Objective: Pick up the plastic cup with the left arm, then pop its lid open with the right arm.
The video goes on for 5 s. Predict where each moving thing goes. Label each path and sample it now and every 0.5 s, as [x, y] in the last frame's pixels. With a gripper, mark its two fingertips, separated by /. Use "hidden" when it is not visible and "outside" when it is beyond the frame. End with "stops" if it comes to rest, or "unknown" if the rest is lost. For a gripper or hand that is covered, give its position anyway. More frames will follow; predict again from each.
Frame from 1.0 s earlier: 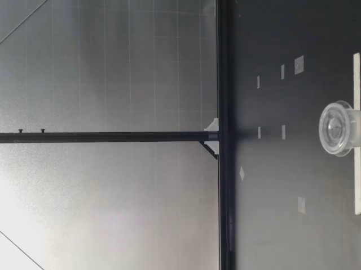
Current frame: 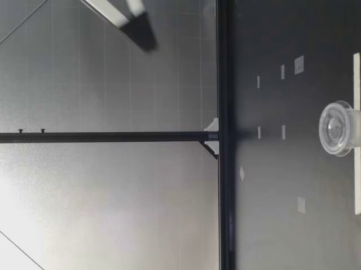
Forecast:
clear plastic cup: [343, 129] [343, 129] [343, 129] [343, 129] [343, 129] [343, 127] [344, 124] [342, 122] [333, 124] [176, 159] [124, 179]
clear plastic lid: [335, 128] [335, 128] [335, 128] [335, 128] [335, 128] [335, 124] [338, 113] [338, 108] [328, 112] [166, 152] [109, 176]
left gripper: outside [215, 260]/[205, 246] [309, 209]/[289, 201] [347, 178]/[321, 174] [356, 159]/[332, 158] [360, 143]/[339, 146] [360, 139]/[341, 141] [359, 134]/[339, 136] [355, 132]/[328, 137] [197, 157]/[187, 158] [147, 172]/[142, 172]
right gripper: [151, 49]/[154, 47] [231, 114]/[234, 111] [283, 119]/[282, 116] [308, 120]/[307, 117] [326, 115]/[323, 113] [336, 108]/[333, 107] [345, 102]/[342, 102] [336, 95]/[334, 93] [310, 76]/[311, 74] [179, 90]/[210, 87] [98, 124]/[152, 140]

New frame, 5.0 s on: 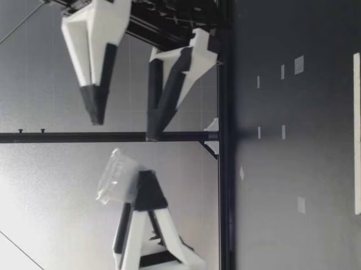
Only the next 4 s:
clear plastic cup: [124, 179] [119, 177] [135, 174] [151, 172] [157, 170] stops
clear plastic lid: [109, 176] [90, 176] [111, 207] [132, 238] [140, 251] stops
left gripper: [147, 172]/[142, 172] [147, 165]/[142, 168] [161, 165]/[155, 167] [175, 164]/[168, 166] [181, 164]/[174, 166] stops
right gripper: [98, 124]/[152, 140] [42, 121]/[110, 143] [70, 112]/[111, 125] [97, 103]/[113, 106] [108, 100]/[114, 99] [108, 100]/[114, 99] [108, 100]/[114, 99] stops

